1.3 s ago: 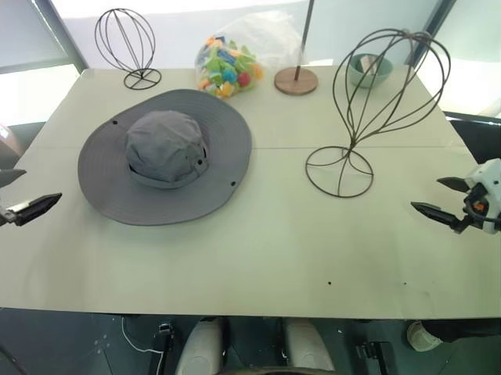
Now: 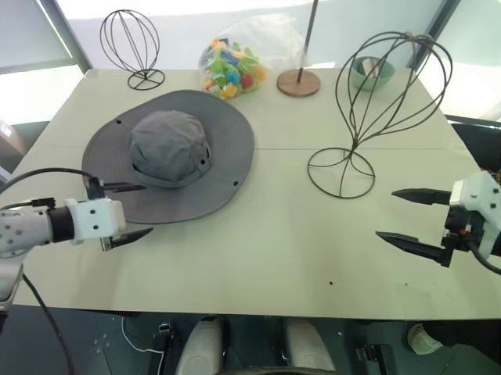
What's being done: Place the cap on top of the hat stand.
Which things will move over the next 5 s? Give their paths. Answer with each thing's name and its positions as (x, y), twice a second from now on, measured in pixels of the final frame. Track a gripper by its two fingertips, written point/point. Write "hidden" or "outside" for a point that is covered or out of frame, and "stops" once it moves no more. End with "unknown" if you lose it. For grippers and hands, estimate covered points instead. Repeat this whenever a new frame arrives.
gray wide-brimmed hat: (167, 155) (159, 152) (149, 148) (153, 119) (245, 55) (338, 20) (394, 29) (413, 71) (418, 94) (413, 103) (408, 112)
left gripper: (146, 187)/(153, 228) (156, 190)/(161, 218) (163, 187)/(167, 200) (165, 155)/(168, 159) (205, 57)/(208, 60) (293, 4)/(296, 8) (355, 23)/(356, 26) (367, 80)/(366, 84) (367, 108)/(363, 119) (359, 117)/(351, 138) (351, 126)/(338, 157)
right gripper: (391, 194)/(375, 232) (393, 190)/(377, 230) (393, 188)/(377, 229) (398, 175)/(382, 218) (445, 149)/(425, 189) (489, 148)/(467, 185) (499, 156)/(481, 193) outside outside outside outside

